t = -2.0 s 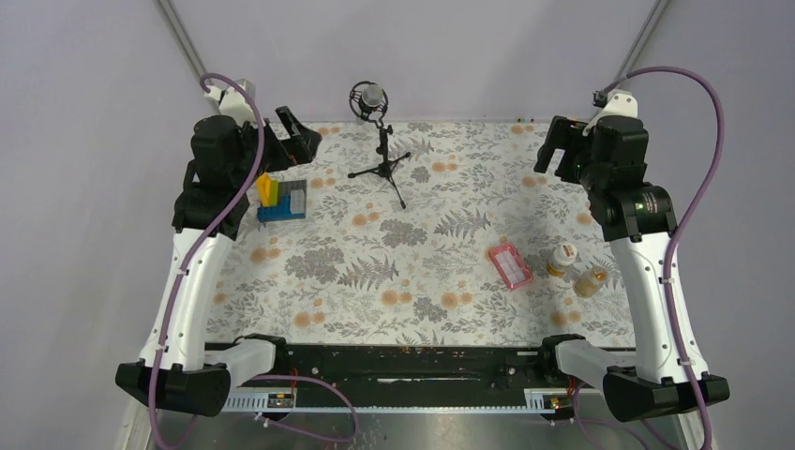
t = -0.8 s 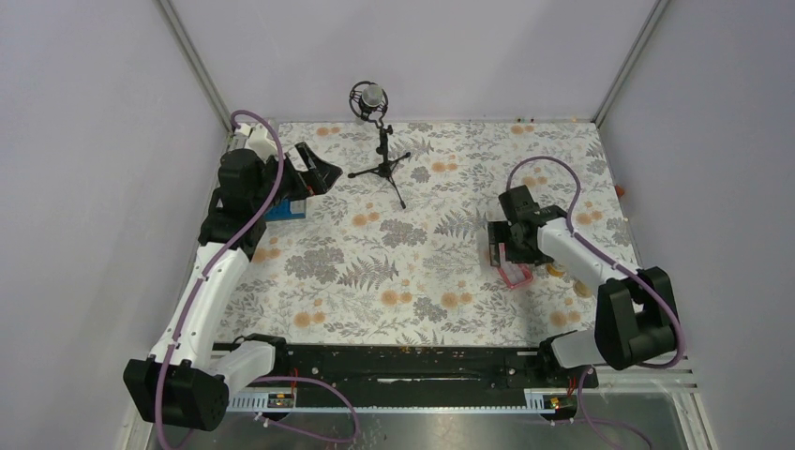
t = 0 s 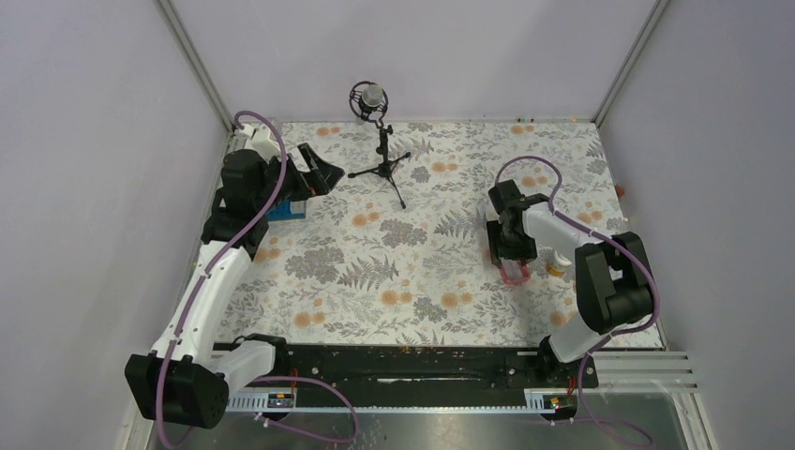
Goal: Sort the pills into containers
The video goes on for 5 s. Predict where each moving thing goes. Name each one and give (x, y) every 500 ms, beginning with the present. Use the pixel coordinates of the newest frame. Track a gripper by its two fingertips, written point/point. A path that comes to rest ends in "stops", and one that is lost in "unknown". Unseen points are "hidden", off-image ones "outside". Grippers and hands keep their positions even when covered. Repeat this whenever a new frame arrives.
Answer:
red pill box with clear lid: (513, 264) (479, 256) (449, 249) (441, 244) (441, 243) (442, 243) (443, 242) (445, 242) (447, 241) (448, 242) (456, 251)
robot's left gripper: (314, 175)/(342, 170) (352, 214)/(377, 210) (399, 241)/(419, 238) (421, 234)/(432, 229) (433, 233)/(437, 232) (435, 233)/(440, 232) (440, 231)/(440, 231) (440, 231)/(442, 231) (443, 231)/(446, 231) (445, 231)/(448, 231) (441, 253)/(443, 253)
robot's right gripper: (500, 266)/(521, 263) (470, 257)/(485, 258) (443, 247)/(454, 249) (439, 242)/(448, 244) (440, 241)/(447, 243) (440, 240)/(447, 241) (444, 239)/(449, 241) (446, 239)/(450, 241) (448, 237)/(452, 239) (449, 236)/(454, 239) (451, 236)/(465, 241)

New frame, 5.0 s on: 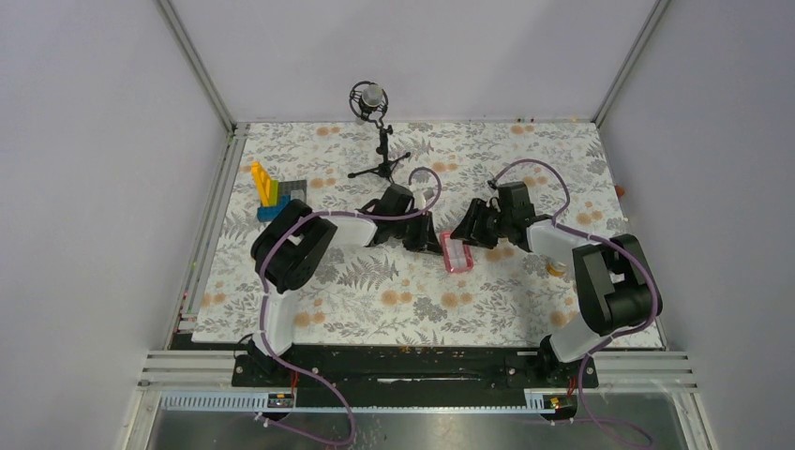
red pill box with clear lid: (456, 251) (458, 251) (461, 251) (448, 244) (427, 198) (419, 175) (419, 162) stops
robot's left gripper: (440, 253)/(443, 253) (416, 249)/(421, 249) (387, 234)/(414, 229) (395, 229)/(417, 222) (406, 186)/(420, 183) (409, 169)/(419, 163) (415, 155)/(416, 148) (417, 157)/(420, 151) (418, 157)/(420, 152) (417, 159)/(420, 153) (414, 153)/(413, 147)
robot's right gripper: (452, 236)/(464, 241) (448, 252)/(479, 252) (446, 256)/(475, 252) (436, 247)/(460, 245) (420, 202)/(433, 207) (416, 176)/(419, 184) (419, 161)/(416, 172) (416, 165)/(415, 177) (416, 165)/(415, 177) (416, 161)/(418, 173) (415, 156)/(414, 167)

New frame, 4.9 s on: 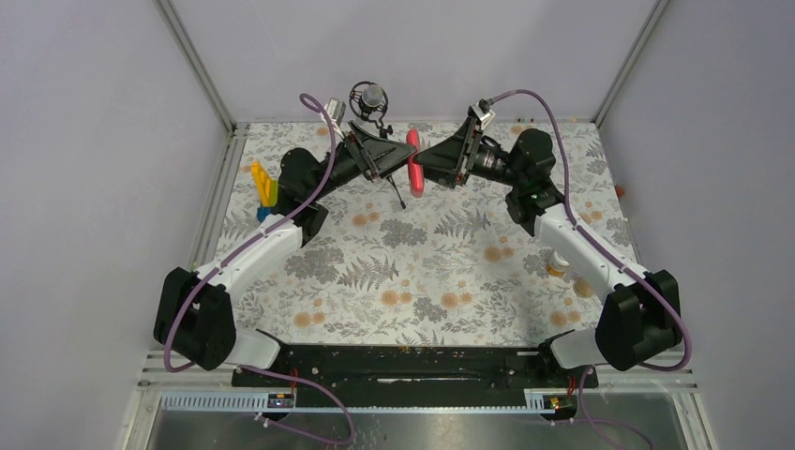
red pill box with clear lid: (415, 163) (416, 161) (418, 167) (419, 169) (421, 163) (425, 167) (432, 172) (430, 171) (424, 181) (424, 186) (424, 188)
robot's left gripper: (415, 153)/(415, 147) (411, 152)/(409, 147) (414, 156)/(414, 148) (418, 153)/(418, 147) (414, 145)/(408, 141) (415, 150)/(412, 143) (418, 158)/(418, 146) (414, 160)/(414, 151) (408, 170)/(413, 158) (409, 171)/(415, 161) (410, 176)/(416, 166)
robot's right gripper: (415, 156)/(415, 167) (415, 153)/(414, 165) (414, 162)/(418, 171) (414, 167)/(419, 175) (419, 150)/(421, 162) (422, 151)/(426, 164) (425, 157)/(433, 169) (427, 149)/(434, 162) (432, 154)/(439, 161) (427, 176)/(440, 174) (433, 186)/(448, 182)

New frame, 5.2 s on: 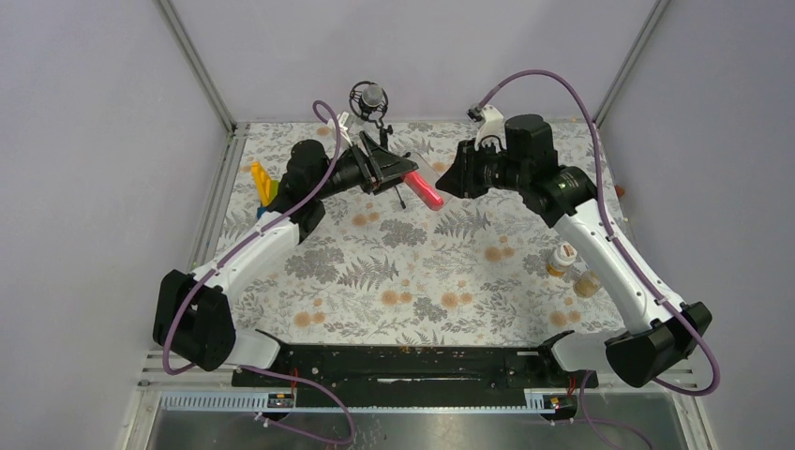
red pill box with clear lid: (424, 188) (419, 190) (416, 207) (412, 223) (409, 239) stops
pill bottle with white cap: (562, 259) (562, 259) hidden hidden hidden hidden (562, 259) (562, 259) (562, 259) (558, 258) (520, 241)
robot's left gripper: (410, 175)/(417, 165) (406, 174)/(415, 164) (367, 178)/(392, 170) (353, 202)/(379, 194) (348, 201)/(374, 193) (343, 197)/(369, 190) (333, 189)/(362, 185) (333, 189)/(362, 186) (333, 189)/(362, 186) (342, 184)/(369, 184) (369, 187)/(395, 198)
robot's right gripper: (437, 184)/(441, 182) (439, 185)/(439, 185) (437, 194)/(437, 194) (426, 221)/(426, 221) (423, 224)/(424, 222) (416, 223)/(430, 206) (499, 191)/(529, 195) (549, 238)/(583, 256) (548, 247)/(579, 266) (551, 247)/(571, 262) (541, 244)/(557, 256)

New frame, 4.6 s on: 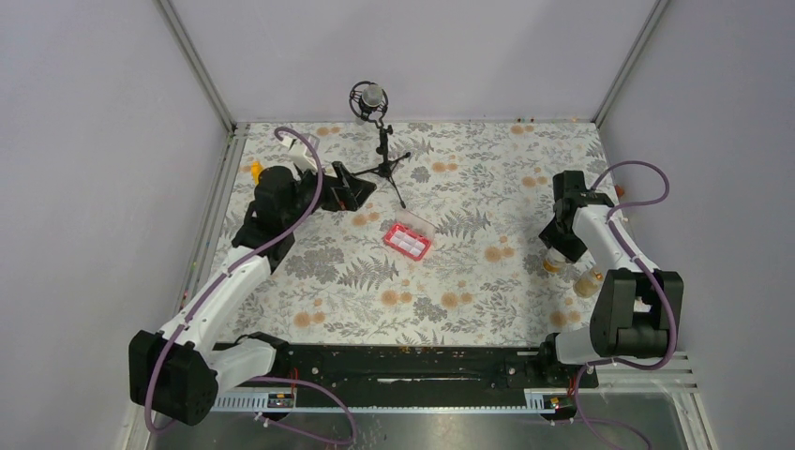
pill bottle with white cap: (555, 257) (506, 235) (463, 218) (445, 216) (442, 217) (437, 205) (431, 187) (430, 181) (428, 178) (425, 175) (413, 167)
robot's left gripper: (348, 182)/(375, 184) (383, 196)/(408, 210) (420, 204)/(439, 226) (436, 211)/(446, 235) (440, 223)/(445, 237) (441, 211)/(443, 222) (440, 195)/(436, 206) (440, 194)/(435, 205) (435, 194)/(431, 209) (431, 188)/(430, 205) (407, 175)/(418, 188)
robot's right gripper: (552, 247)/(569, 260) (527, 236)/(543, 248) (458, 203)/(474, 214) (445, 207)/(459, 215) (440, 209)/(456, 217) (438, 196)/(459, 197) (436, 160)/(449, 152) (435, 153)/(441, 148) (435, 141)/(444, 142) (433, 145)/(445, 150) (433, 140)/(456, 148)

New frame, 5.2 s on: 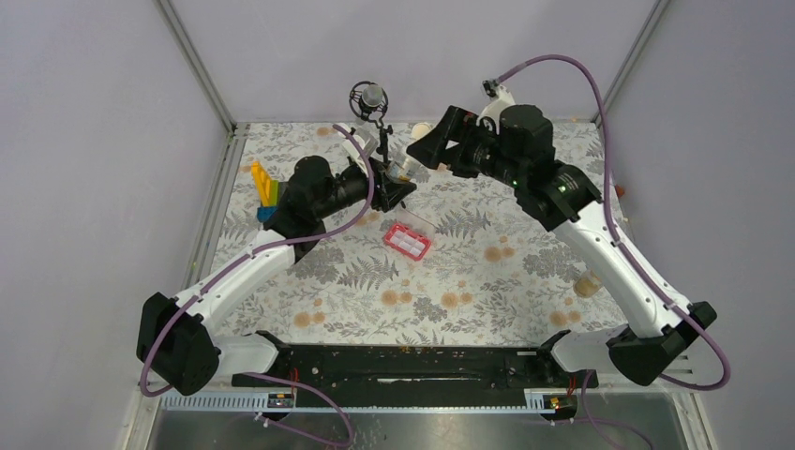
pill bottle with white cap: (406, 163) (401, 162) (398, 162) (395, 162) (393, 164) (391, 173) (388, 200) (385, 224) (383, 221) stops
robot's left gripper: (403, 172)/(416, 184) (403, 169)/(416, 181) (385, 156)/(408, 179) (399, 181)/(404, 200) (400, 185)/(403, 198) (390, 188)/(398, 200) (379, 220)/(390, 228) (372, 245)/(385, 251) (373, 254)/(386, 261) (372, 248)/(385, 257) (367, 249)/(380, 259)
robot's right gripper: (409, 148)/(436, 154) (394, 151)/(417, 158) (389, 161)/(404, 159) (384, 176)/(394, 168) (381, 175)/(395, 162) (408, 148)/(431, 144) (427, 169)/(448, 171) (444, 171)/(464, 176) (452, 171)/(472, 178) (455, 172)/(475, 179) (460, 171)/(479, 179)

